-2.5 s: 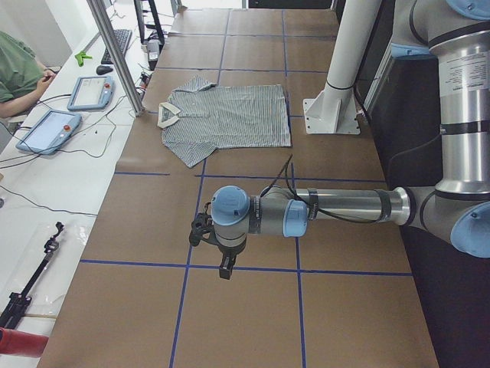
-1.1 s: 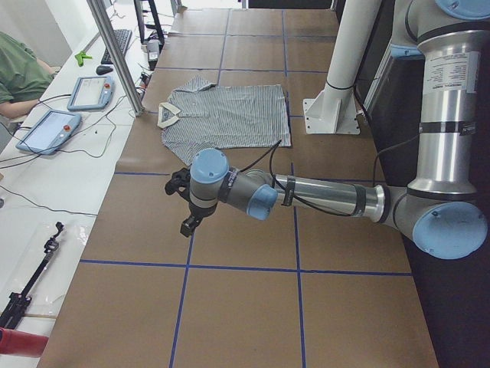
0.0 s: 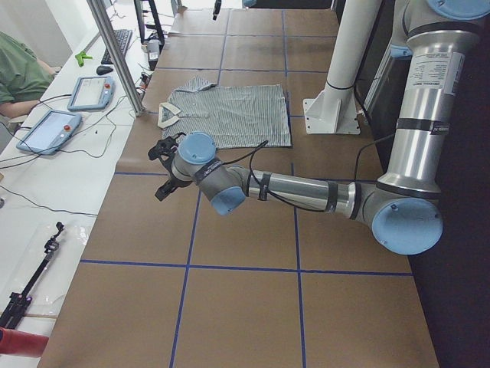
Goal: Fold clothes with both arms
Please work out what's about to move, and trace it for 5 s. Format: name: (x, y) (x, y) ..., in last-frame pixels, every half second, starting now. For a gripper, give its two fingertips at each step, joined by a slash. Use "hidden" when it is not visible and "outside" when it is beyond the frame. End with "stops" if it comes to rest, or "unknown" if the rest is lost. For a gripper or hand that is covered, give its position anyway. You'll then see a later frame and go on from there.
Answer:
robot's right gripper: (215, 22)/(215, 17) (200, 53)/(202, 48) (196, 69)/(198, 64) (197, 77)/(198, 72) (197, 79)/(199, 74) (197, 79)/(198, 75) (196, 79)/(197, 77) (195, 75)/(195, 75) (194, 81)/(194, 81) (192, 91)/(192, 91) (188, 91)/(193, 85)

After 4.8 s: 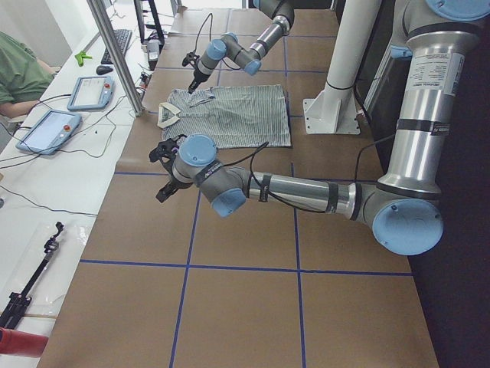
robot's left gripper: (165, 197)/(184, 180) (167, 183)/(187, 168) (175, 166)/(187, 150) (182, 166)/(185, 154) (186, 169)/(188, 158) (189, 170)/(191, 160) (188, 167)/(190, 162) (189, 150)/(189, 149) (197, 128)/(197, 127) (196, 123)/(196, 123) (197, 121)/(199, 114)
robot's right gripper: (191, 93)/(193, 90) (188, 79)/(193, 69) (198, 47)/(198, 39) (204, 40)/(203, 35) stops

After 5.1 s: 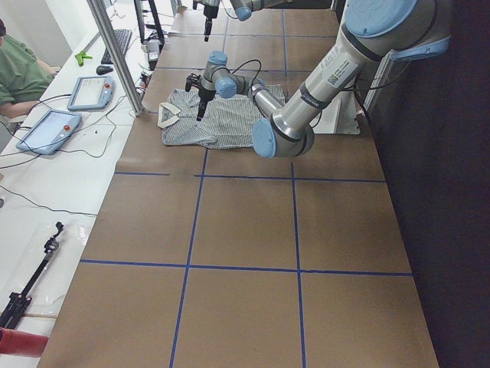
robot's left gripper: (199, 121)/(201, 112) (219, 120)/(223, 106) (251, 129)/(253, 115) (280, 143)/(279, 129) (289, 145)/(288, 138) (289, 147)/(288, 140) (289, 148)/(288, 141) (289, 145)/(289, 144) (289, 141)/(289, 141) (289, 138)/(289, 138) (289, 136)/(289, 136)
robot's right gripper: (207, 43)/(207, 37) (229, 60)/(230, 55) (257, 78)/(258, 72) (269, 78)/(269, 72) (269, 78)/(270, 72) (269, 78)/(270, 72) (269, 78)/(270, 72) (269, 78)/(270, 72) (273, 84)/(273, 79) (277, 87)/(277, 82) (277, 88)/(278, 84)

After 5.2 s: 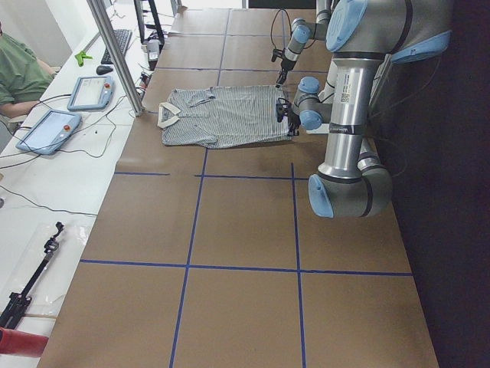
striped polo shirt: (225, 117) (225, 117) (226, 115) (227, 114) (231, 113) (239, 113) (235, 115) (229, 117) stops
robot's left gripper: (289, 136)/(289, 136) (289, 136)/(289, 135) (289, 136)/(289, 135) (290, 131)/(290, 131) (303, 105)/(303, 105) (298, 94)/(298, 94) (256, 105)/(256, 104) (226, 117)/(226, 117) (208, 131)/(208, 130) (199, 146)/(199, 146) (199, 145)/(199, 145)
robot's right gripper: (278, 88)/(278, 84) (278, 89)/(278, 85) (278, 87)/(278, 87) (279, 84)/(279, 84) (290, 61)/(290, 61) (291, 49)/(291, 49) (256, 52)/(256, 52) (228, 59)/(228, 59) (213, 74)/(213, 74) (207, 83)/(207, 83) (206, 85)/(208, 82)

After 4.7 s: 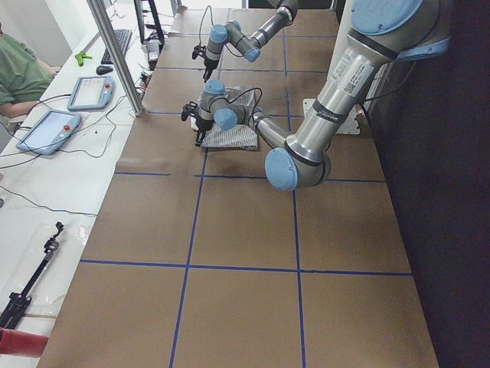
striped polo shirt: (226, 119) (226, 119) (226, 119) (226, 119) (226, 119) (226, 119) (225, 119) (225, 119) (219, 124) (211, 131) (204, 137)
robot's left gripper: (198, 146)/(199, 146) (199, 142)/(200, 139) (216, 137)/(221, 123) (240, 141)/(243, 128) (247, 147)/(248, 139) (252, 150)/(253, 142) (253, 148)/(254, 145) (251, 145)/(251, 145) (228, 150)/(228, 150) (190, 162)/(190, 162) (160, 169)/(160, 169)
robot's right gripper: (207, 83)/(207, 83) (205, 85)/(208, 80) (205, 82)/(207, 72) stops

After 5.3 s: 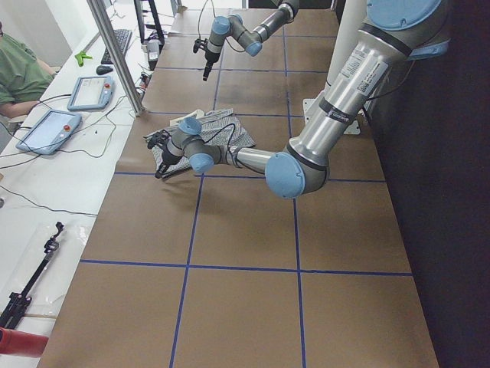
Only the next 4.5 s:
striped polo shirt: (199, 142) (199, 142) (199, 142) (199, 142) (200, 140) (206, 132) (211, 124) (217, 119) (221, 117) (221, 117)
robot's left gripper: (158, 177)/(161, 174) (157, 173)/(167, 162) (157, 173)/(167, 161) (157, 173)/(167, 161) (157, 174)/(168, 161) (159, 172)/(169, 160) (161, 170)/(171, 158) (165, 168)/(175, 155) stops
robot's right gripper: (205, 81)/(209, 72) (200, 95)/(207, 88) (197, 109)/(205, 103) (197, 114)/(204, 109) (198, 114)/(202, 112) (204, 108)/(205, 107) (221, 97)/(221, 96) (233, 94)/(234, 94) (237, 94)/(240, 89) (251, 101)/(253, 91)

